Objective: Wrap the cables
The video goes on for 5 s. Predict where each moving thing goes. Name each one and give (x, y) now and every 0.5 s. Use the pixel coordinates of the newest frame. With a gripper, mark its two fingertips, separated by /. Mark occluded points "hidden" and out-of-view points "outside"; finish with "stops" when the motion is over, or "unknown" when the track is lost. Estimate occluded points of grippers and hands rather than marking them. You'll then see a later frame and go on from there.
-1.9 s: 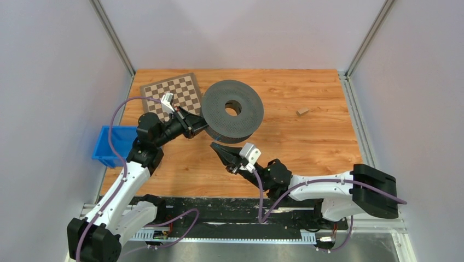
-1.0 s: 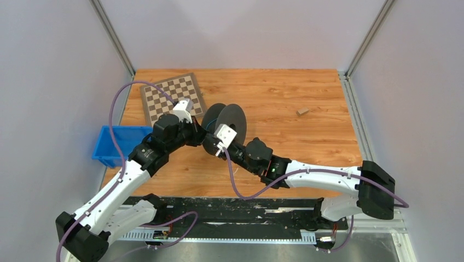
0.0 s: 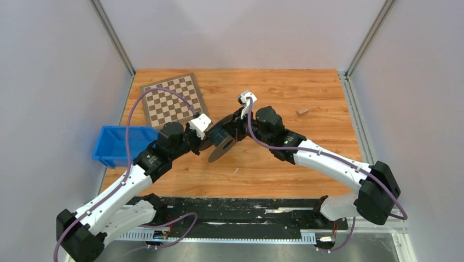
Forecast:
dark gray cable spool: (220, 138) (227, 143) (230, 143) (232, 143) (232, 143) (230, 142) (221, 132) (220, 128) (220, 128) (222, 127) (229, 126)
robot's left gripper: (209, 136)/(209, 136) (211, 139)/(211, 139) (214, 138)/(214, 138) (217, 136)/(217, 136) (217, 136)/(217, 136) (218, 136)/(218, 136) (208, 128)/(208, 128) (207, 126)/(207, 126) (206, 128)/(206, 128) (207, 128)/(207, 128) (213, 131)/(213, 131)
robot's right gripper: (223, 125)/(223, 125) (234, 129)/(234, 129) (235, 133)/(235, 133) (239, 131)/(240, 131) (241, 131)/(243, 132) (243, 129)/(245, 130) (255, 129)/(257, 130) (253, 150)/(257, 150) (242, 155)/(246, 154) (236, 155)/(237, 155) (235, 148)/(236, 148)

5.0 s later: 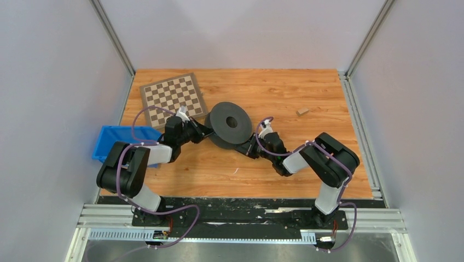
robot's left gripper: (214, 131)/(214, 131) (220, 131)/(220, 131) (223, 135)/(223, 135) (223, 141)/(223, 140) (225, 139)/(225, 139) (226, 144)/(227, 143) (224, 150)/(226, 148) (219, 150)/(222, 147) (215, 150)/(218, 147) (208, 148)/(212, 144) (187, 119)/(202, 117)
robot's right gripper: (235, 147)/(236, 148) (243, 148)/(244, 148) (245, 148)/(245, 148) (246, 145)/(247, 146) (248, 142)/(248, 142) (247, 141)/(247, 141) (247, 141)/(247, 141) (248, 142)/(248, 142) (250, 141)/(250, 141) (255, 135)/(256, 136) (266, 125)/(283, 122)

